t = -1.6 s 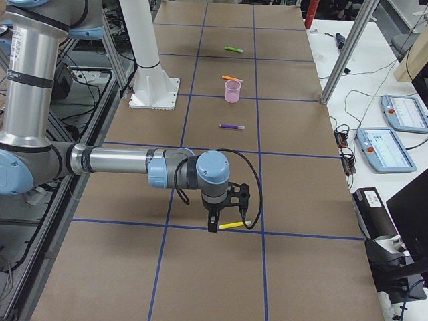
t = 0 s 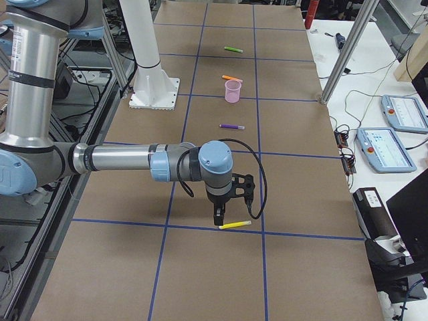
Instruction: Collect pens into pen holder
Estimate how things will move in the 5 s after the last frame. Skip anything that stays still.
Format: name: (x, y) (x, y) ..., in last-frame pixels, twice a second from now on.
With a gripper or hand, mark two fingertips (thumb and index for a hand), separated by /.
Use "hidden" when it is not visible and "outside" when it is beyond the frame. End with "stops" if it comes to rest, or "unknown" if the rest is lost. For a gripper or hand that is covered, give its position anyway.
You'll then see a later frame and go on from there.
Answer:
green pen: (233, 49) (233, 49) (233, 49) (233, 49) (233, 49) (233, 49) (233, 49) (233, 49) (235, 46) (238, 42) (241, 40)
human hand: outside outside (410, 155)/(406, 149) (411, 157)/(407, 150) (412, 158)/(407, 150) (402, 146)/(397, 145) (391, 139)/(386, 142) (379, 143)/(373, 146) (383, 146)/(378, 147) (396, 148)/(392, 145) (404, 149)/(400, 144)
robot's left gripper: outside (243, 14)/(243, 20) (241, 33)/(239, 39) (242, 41)/(239, 48) (241, 44)/(238, 51) (240, 47)/(237, 53) (239, 48)/(237, 53) (238, 49)/(237, 53) (237, 51)/(237, 52) (239, 46)/(238, 47) (248, 37)/(247, 38)
robot's right gripper: (222, 197)/(221, 221) (224, 198)/(223, 222) (224, 203)/(223, 227) (224, 203)/(223, 227) (225, 203)/(224, 227) (225, 203)/(224, 227) (225, 202)/(225, 227) (225, 202)/(225, 227) (227, 202)/(226, 226) (228, 201)/(228, 225) (234, 202)/(234, 226)

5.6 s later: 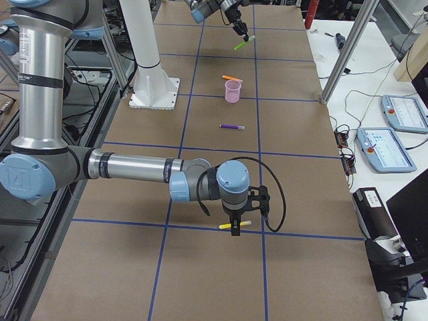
green pen: (245, 43) (244, 49) (243, 52) (243, 53) (243, 53) (243, 54) (243, 54) (243, 54) (242, 56) (241, 58) (240, 60)
yellow pen: (235, 225) (235, 225) (235, 225) (235, 225) (235, 225) (235, 225) (235, 225) (235, 225) (242, 219) (252, 209) (262, 200)
robot's left gripper: (249, 42)/(248, 42) (248, 50)/(247, 50) (248, 51)/(247, 51) (248, 51)/(247, 51) (248, 52)/(247, 52) (248, 52)/(247, 52) (248, 52)/(247, 53) (248, 53)/(247, 53) (248, 53)/(247, 53) (248, 53)/(247, 53) (245, 57)/(244, 57)
robot's right gripper: (235, 206)/(236, 230) (236, 216)/(240, 239) (240, 210)/(246, 230) (239, 211)/(245, 231) (238, 213)/(243, 231) (238, 214)/(242, 229) (238, 218)/(241, 227) (238, 219)/(240, 227) (237, 221)/(239, 227) (244, 218)/(245, 222) (264, 200)/(265, 204)

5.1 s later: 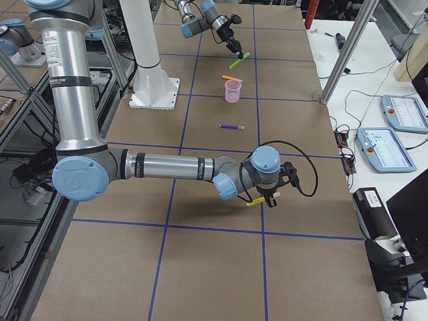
green pen: (239, 60) (241, 68) (243, 75) (239, 82) (236, 86) (233, 90) hidden hidden hidden (233, 90) (233, 90)
yellow pen: (263, 199) (270, 187) (276, 176) (277, 171) (283, 150) (286, 127) (277, 108) (265, 94) (253, 87) (249, 82) (249, 79)
robot's left gripper: (244, 58)/(243, 59) (249, 66)/(248, 66) (247, 73)/(246, 73) (243, 78)/(242, 79) (242, 72)/(237, 73) (245, 70)/(239, 73) (243, 65)/(239, 70) (242, 64)/(238, 71) (242, 69)/(238, 76) (240, 75)/(236, 81) (239, 77)/(236, 83)
robot's right gripper: (266, 197)/(267, 201) (276, 182)/(277, 186) (278, 173)/(280, 177) (280, 168)/(281, 172) (285, 153)/(287, 157) (291, 122)/(293, 125) (282, 101)/(284, 105) (267, 91)/(269, 94) (253, 83)/(255, 86) (251, 79)/(252, 81) (251, 77)/(252, 79)

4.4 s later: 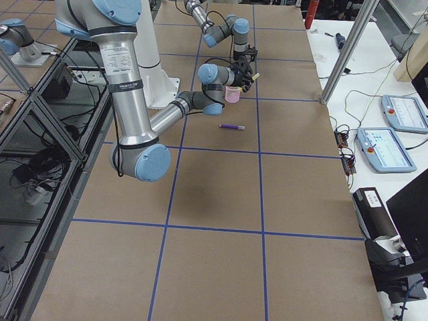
yellow pen: (249, 82) (249, 80) (249, 78) (249, 77) (247, 75) (243, 72) hidden hidden hidden hidden hidden
robot's left gripper: (241, 74)/(237, 80) (239, 76)/(236, 83) (238, 79)/(236, 83) (237, 78)/(237, 80) (249, 65)/(248, 66) (255, 56)/(254, 57) (255, 54)/(254, 55) (255, 54)/(255, 55) (257, 51)/(256, 52) (263, 43)/(262, 44) (262, 50)/(261, 50)
robot's right gripper: (251, 80)/(252, 82) (251, 77)/(252, 80) (251, 75)/(253, 78) (251, 74)/(253, 77) (250, 65)/(251, 68) (244, 67)/(246, 70) (242, 71)/(244, 73) (241, 71)/(242, 74) (237, 67)/(242, 77) (235, 71)/(241, 83) (238, 89)/(240, 102)

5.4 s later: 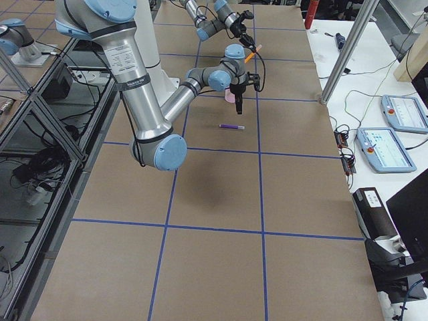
orange pen: (253, 54) (246, 64) hidden hidden hidden hidden hidden hidden hidden hidden hidden
robot's left gripper: (257, 53)/(256, 53) (250, 62)/(248, 62) (248, 72)/(247, 72) (246, 75)/(245, 75) (247, 69)/(240, 70) (249, 62)/(243, 62) (257, 56)/(250, 56) (261, 43)/(256, 44) stops
robot's right gripper: (239, 101)/(240, 114) (242, 111)/(240, 123) (241, 114)/(240, 126) (241, 115)/(239, 127) (240, 116)/(238, 128) (235, 118)/(234, 129) (232, 120)/(231, 130) (232, 122)/(231, 131) (232, 124)/(232, 132) stops

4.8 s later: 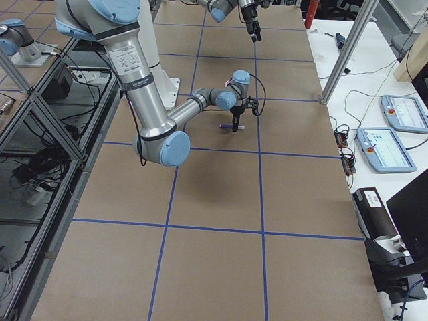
purple pen: (232, 126) (232, 126) (232, 126) (232, 126) (232, 126) (242, 111) (254, 90) (252, 77) (249, 70) (244, 74) (238, 77)
robot's left gripper: (261, 42)/(256, 43) (261, 42)/(256, 43) (261, 42)/(256, 43) (261, 42)/(256, 43) (261, 42)/(256, 43) (261, 41)/(257, 42) (264, 39)/(259, 41) (266, 35)/(262, 38) stops
robot's right gripper: (235, 123)/(234, 132) (235, 124)/(235, 131) (235, 125)/(235, 131) (235, 126)/(235, 131) (235, 127)/(235, 129) (241, 117)/(241, 119) (258, 88)/(259, 90) (262, 70)/(263, 73) (248, 67)/(249, 69) (241, 72)/(242, 74) (239, 75)/(241, 77)

